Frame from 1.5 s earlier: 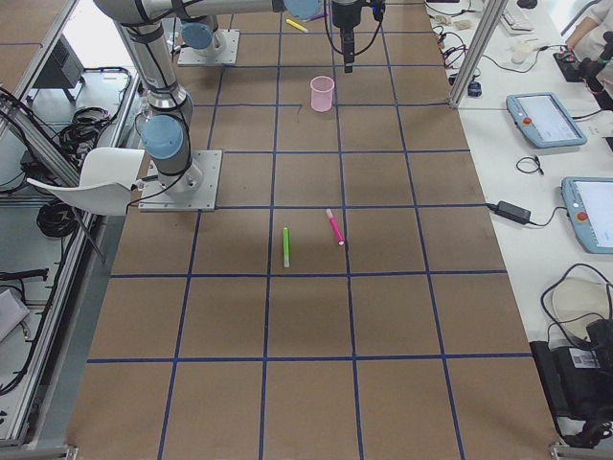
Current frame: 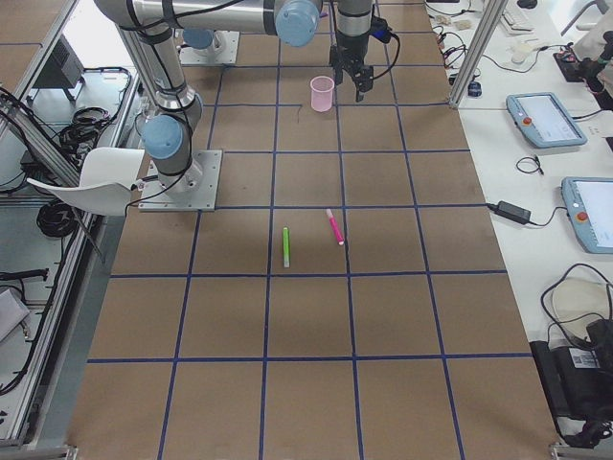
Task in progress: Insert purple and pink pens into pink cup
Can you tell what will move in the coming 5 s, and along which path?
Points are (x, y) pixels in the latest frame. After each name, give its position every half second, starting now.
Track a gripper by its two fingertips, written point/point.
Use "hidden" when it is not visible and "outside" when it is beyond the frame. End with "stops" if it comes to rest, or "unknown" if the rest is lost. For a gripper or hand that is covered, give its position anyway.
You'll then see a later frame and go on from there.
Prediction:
pink pen: (334, 226) (334, 226) (334, 226) (334, 226) (334, 226) (334, 226) (334, 226) (334, 226) (338, 221) (344, 202) (344, 146)
robot's left gripper: outside outside outside outside outside outside/(332, 2) (321, 0)/(330, 9) (319, 6)/(328, 14) (320, 10)/(328, 18) (321, 13)/(326, 18) (321, 16)/(323, 18)
robot's right gripper: (340, 85)/(359, 101) (329, 138)/(355, 154) (315, 176)/(344, 190) (313, 199)/(341, 207) (322, 222)/(350, 220) (331, 236)/(355, 229) (332, 237)/(353, 231) (334, 237)/(350, 232) (339, 234)/(344, 233) (344, 210)/(349, 209) (344, 143)/(349, 143)

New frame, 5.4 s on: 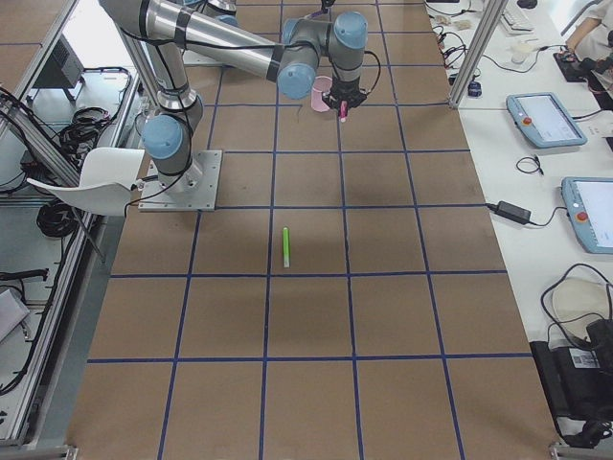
pink pen: (344, 107) (336, 96) (329, 84) (325, 82) (324, 88) (324, 94) stops
purple pen: (314, 14) hidden hidden hidden hidden hidden hidden hidden hidden (328, 75) (326, 79)
robot's left gripper: (324, 10)/(326, 12) outside outside outside outside (355, 5)/(357, 7) (356, 28)/(358, 30) (349, 48)/(352, 49) (345, 57)/(347, 59) (339, 64)/(341, 66) (335, 70)/(337, 73)
robot's right gripper: (337, 104)/(342, 104) (328, 83)/(332, 83) (326, 86)/(331, 84) (328, 88)/(333, 86) (330, 81)/(354, 74) (339, 84)/(367, 85) (337, 74)/(361, 84) (339, 54)/(354, 71) (340, 48)/(346, 67) (340, 52)/(344, 69) (338, 52)/(342, 70)

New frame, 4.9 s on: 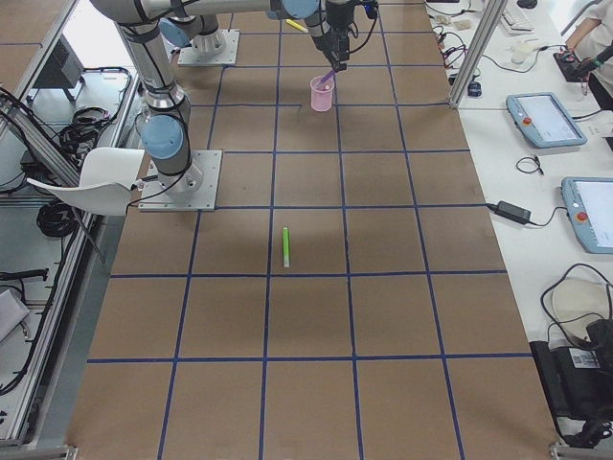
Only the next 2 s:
robot's left gripper: (335, 70)/(337, 72) (331, 69)/(337, 77) (329, 60)/(339, 72) (340, 36)/(349, 48) (339, 4)/(345, 17)

